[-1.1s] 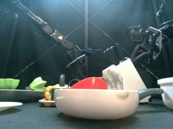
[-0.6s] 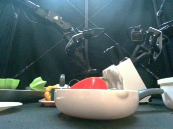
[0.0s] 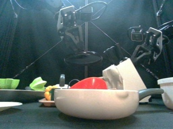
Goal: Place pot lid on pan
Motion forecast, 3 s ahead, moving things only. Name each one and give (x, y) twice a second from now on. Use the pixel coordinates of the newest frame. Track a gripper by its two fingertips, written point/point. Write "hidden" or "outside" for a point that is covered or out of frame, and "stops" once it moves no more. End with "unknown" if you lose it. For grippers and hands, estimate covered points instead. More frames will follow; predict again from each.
dark transparent pot lid: (83, 58) (74, 53) (96, 57) (100, 69) (98, 76) (96, 80) (95, 84)
left gripper: (82, 52)/(79, 53) (72, 42)/(70, 45) (90, 44)/(87, 48) (95, 58)/(92, 61) (94, 67)/(91, 69) (93, 71)/(90, 72) (92, 74)/(90, 76)

